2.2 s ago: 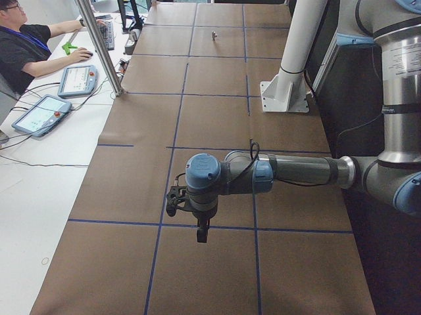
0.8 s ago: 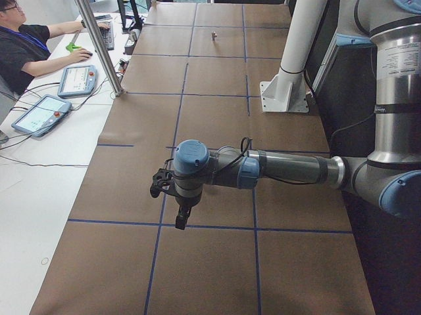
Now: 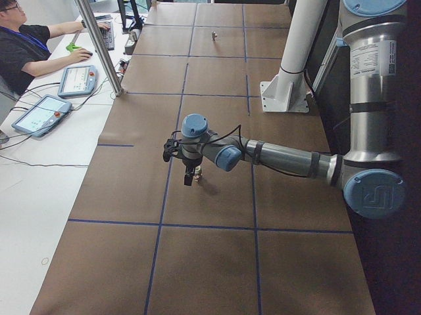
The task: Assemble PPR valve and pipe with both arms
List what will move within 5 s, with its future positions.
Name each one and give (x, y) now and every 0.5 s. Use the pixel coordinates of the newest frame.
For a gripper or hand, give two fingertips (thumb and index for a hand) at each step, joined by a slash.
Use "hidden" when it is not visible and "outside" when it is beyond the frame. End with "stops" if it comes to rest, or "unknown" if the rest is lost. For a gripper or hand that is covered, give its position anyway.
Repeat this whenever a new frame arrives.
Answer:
white and brass PPR valve: (197, 173) (197, 173) (197, 173) (197, 173) (197, 173) (197, 173) (196, 154) (195, 135) (196, 119) (201, 108) (205, 97)
hand on the left: (101, 28)/(110, 27) (101, 28)/(110, 27) (101, 28)/(109, 27) (101, 28)/(109, 27) (101, 28)/(109, 27) (101, 28)/(109, 27) (98, 31)/(105, 30) (94, 34)/(101, 33) (84, 32)/(89, 31) (61, 23)/(62, 20) (37, 13)/(34, 10)
hand on the right: (84, 51)/(92, 53) (84, 51)/(92, 53) (84, 51)/(92, 53) (84, 51)/(92, 53) (84, 51)/(92, 53) (84, 51)/(92, 53) (84, 51)/(92, 53) (84, 51)/(93, 53) (83, 51)/(91, 53) (80, 49)/(87, 51) (77, 48)/(83, 49)
robot's left gripper: (188, 185)/(192, 167) (192, 174)/(195, 158) (195, 174)/(198, 158) (196, 174)/(199, 159) (196, 175)/(200, 161) (197, 174)/(199, 164) (196, 169)/(198, 163) (193, 144)/(193, 139) (198, 111)/(199, 106) (205, 90)/(206, 86) (210, 88)/(211, 84)

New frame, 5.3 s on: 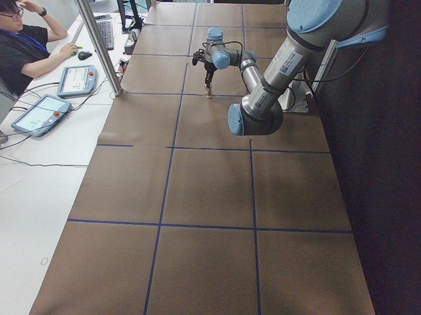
hand on the left: (21, 7)/(15, 3) (18, 10)/(11, 5) (18, 12)/(11, 6) (18, 13)/(11, 6) (18, 14)/(11, 7) stops
robot's left gripper: (209, 88)/(210, 84) (208, 89)/(211, 83) (208, 89)/(211, 79) (202, 91)/(206, 81) (190, 113)/(196, 102) (179, 154)/(189, 140) (184, 211)/(193, 191) (189, 222)/(198, 200) stops
robot's right gripper: (226, 4)/outside (226, 4)/outside (226, 4)/outside (226, 4)/(223, 0) (223, 5)/(220, 1) (214, 9)/(212, 5) (213, 16)/(211, 12) (216, 33)/(215, 28) (219, 36)/(216, 31) stops

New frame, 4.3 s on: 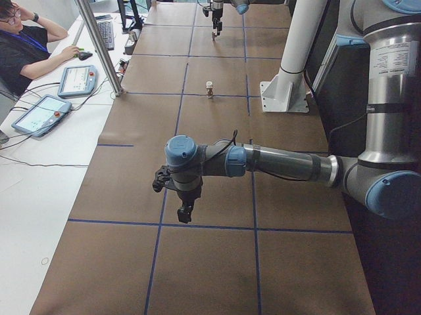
small metal pipe fitting: (214, 35) (214, 35) (214, 35) (214, 35) (214, 35) (213, 34) (211, 32) (209, 42) (206, 52) (209, 61) (212, 66)
robot's right gripper: (219, 38)/(216, 32) (219, 38)/(216, 33) (217, 40)/(214, 34) (217, 40)/(214, 34) (217, 40)/(214, 34) (215, 38)/(214, 36) (213, 34)/(212, 32) (207, 35)/(206, 33) (204, 49)/(203, 47) (209, 62)/(209, 60) (213, 68)/(213, 66)

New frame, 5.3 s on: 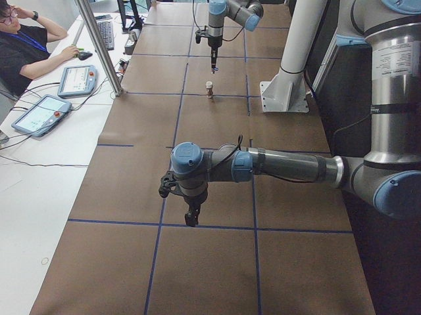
small metal pipe fitting: (214, 70) (211, 74) (209, 79) (209, 79) (210, 80) stops
robot's right gripper: (211, 74)/(212, 71) (209, 76)/(209, 73) (208, 78)/(209, 75) (210, 80)/(210, 77) (210, 80)/(210, 77) (209, 79)/(209, 77) (209, 79)/(209, 77) (209, 80)/(210, 77) stops

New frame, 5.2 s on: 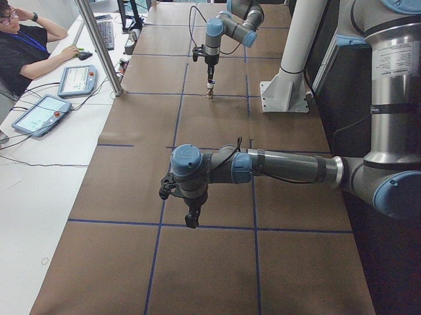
robot's left gripper: (196, 224)/(204, 202) (196, 224)/(204, 202) (196, 224)/(204, 202) (196, 225)/(204, 202) (197, 225)/(204, 203) (198, 226)/(203, 202) (197, 225)/(202, 202) (197, 225)/(202, 202) (198, 225)/(203, 202) (202, 228)/(206, 205) (205, 231)/(208, 207)
robot's right gripper: (209, 83)/(210, 80) (209, 84)/(210, 79) (209, 84)/(209, 76) (199, 73)/(200, 64) (189, 51)/(188, 43) (196, 29)/(192, 22) (210, 9)/(205, 3) (225, 3)/outside stops

